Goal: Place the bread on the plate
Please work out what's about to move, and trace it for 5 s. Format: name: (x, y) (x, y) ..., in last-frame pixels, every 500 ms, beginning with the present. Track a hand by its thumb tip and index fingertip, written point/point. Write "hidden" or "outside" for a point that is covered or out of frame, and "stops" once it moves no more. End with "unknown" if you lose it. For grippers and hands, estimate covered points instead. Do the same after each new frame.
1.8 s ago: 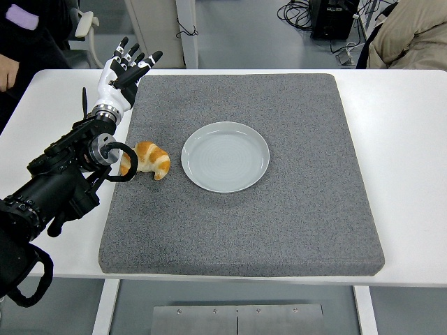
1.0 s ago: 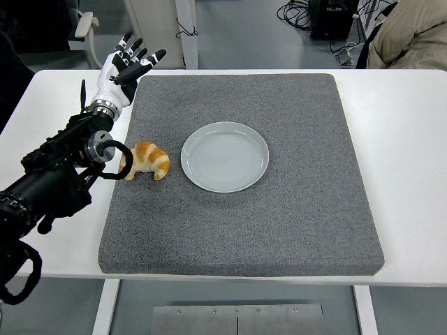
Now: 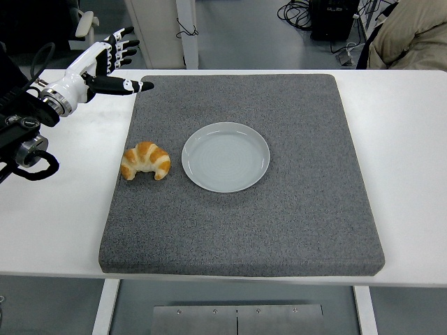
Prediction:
croissant: (145, 159) (145, 159) (145, 159) (145, 159) (145, 159) (145, 159) (146, 159) (146, 148) (144, 113) (145, 77) (171, 75)
black and white robot hand: (153, 86)/(133, 29) (149, 137)/(153, 71) (141, 164)/(157, 100) (139, 168)/(154, 107) (139, 171)/(154, 112) (142, 175)/(158, 120) (146, 174)/(161, 139) (147, 160)/(161, 136) (145, 126)/(159, 101) (148, 91)/(162, 64) (172, 90)/(188, 64)

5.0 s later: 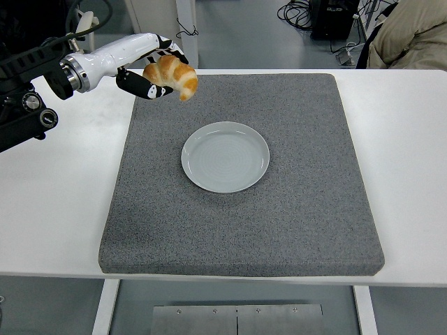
croissant: (171, 75) (206, 91) (227, 104) (234, 120) (233, 135) (229, 143) (225, 146) stops
black and white robot hand: (172, 90)/(188, 64) (206, 105)/(224, 79) (227, 117)/(244, 92) (234, 132)/(251, 110) (233, 146)/(248, 126) (229, 154)/(244, 134) (225, 157)/(240, 137) (225, 165)/(244, 127) (229, 161)/(247, 101) (231, 124)/(227, 64) (212, 78)/(186, 26)

